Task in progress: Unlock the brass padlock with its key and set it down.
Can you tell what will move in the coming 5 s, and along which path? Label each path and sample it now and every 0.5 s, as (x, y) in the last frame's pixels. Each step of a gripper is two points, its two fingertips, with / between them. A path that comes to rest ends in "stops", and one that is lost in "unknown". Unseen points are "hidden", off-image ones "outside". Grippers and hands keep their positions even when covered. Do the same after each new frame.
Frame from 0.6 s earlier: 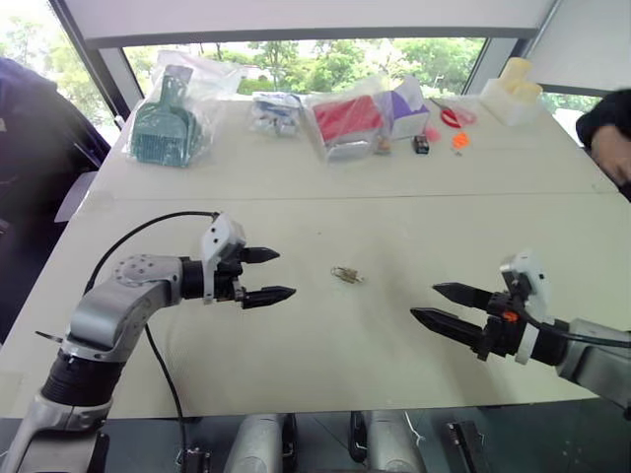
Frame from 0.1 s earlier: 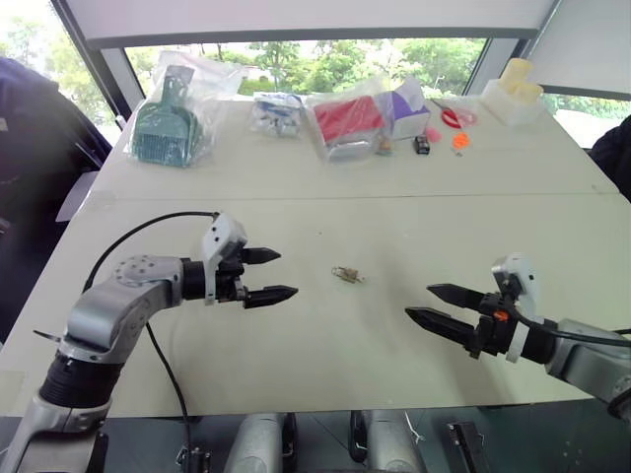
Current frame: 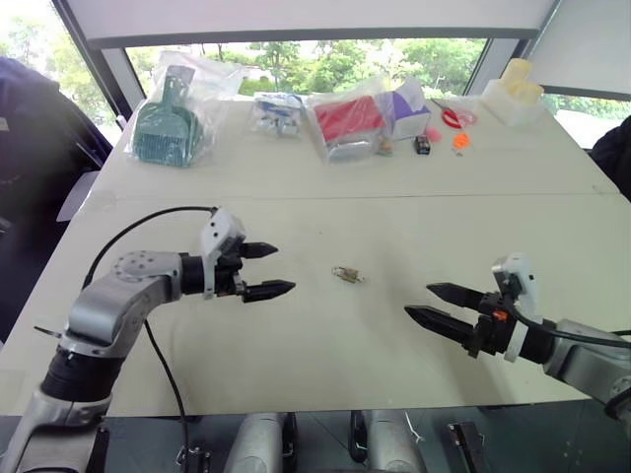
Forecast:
brass padlock: (345, 274) (347, 274) (349, 275) (350, 274) (359, 254) (379, 227) (379, 222) (377, 212) (377, 208) (386, 215) (393, 218)
small silver key: (360, 279) (362, 279) (364, 280) (364, 279) (375, 257) (398, 226) (397, 219) (395, 208) (397, 206) (408, 217) (417, 222)
left gripper: (279, 249)/(296, 284) (309, 256)/(319, 286) (339, 263)/(342, 289) (362, 268)/(360, 288) (371, 248)/(371, 263) (392, 218)/(392, 236) (393, 212)/(392, 230) (392, 201)/(390, 219) (393, 197)/(390, 216) (403, 207)/(399, 228) (409, 205)/(402, 231)
right gripper: (426, 286)/(403, 307) (433, 290)/(404, 306) (440, 295)/(405, 305) (441, 292)/(403, 295) (419, 253)/(399, 245) (404, 224)/(401, 212) (399, 219)/(398, 211) (394, 210)/(395, 203) (397, 208)/(397, 202) (401, 224)/(400, 216) (391, 228)/(391, 219)

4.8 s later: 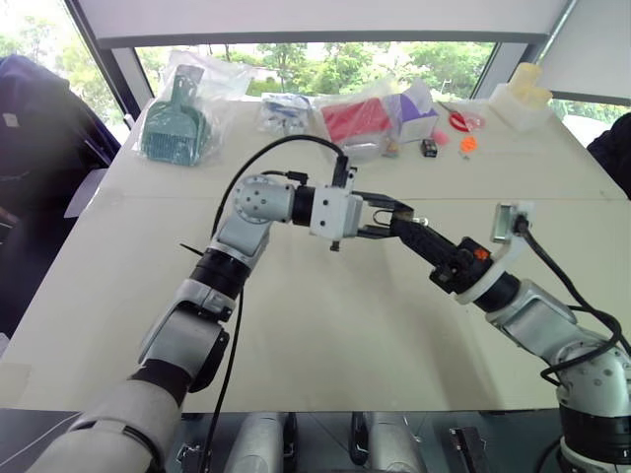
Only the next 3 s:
brass padlock: (394, 217) (391, 221) (388, 224) (385, 227) (381, 229) (379, 232) (381, 240)
small silver key: (419, 221) (415, 223) (411, 225) (408, 228) (404, 232) (402, 235) (400, 244)
left gripper: (414, 210)/(406, 231) (401, 198)/(396, 232) (388, 186)/(386, 234) (382, 174)/(381, 230) (384, 167)/(385, 222) (365, 169)/(370, 220) (334, 184)/(342, 231)
right gripper: (391, 228)/(392, 219) (390, 228)/(390, 220) (388, 229)/(387, 222) (387, 231)/(385, 224) (382, 234)/(380, 227) (380, 237)/(378, 230) (382, 245)/(380, 239)

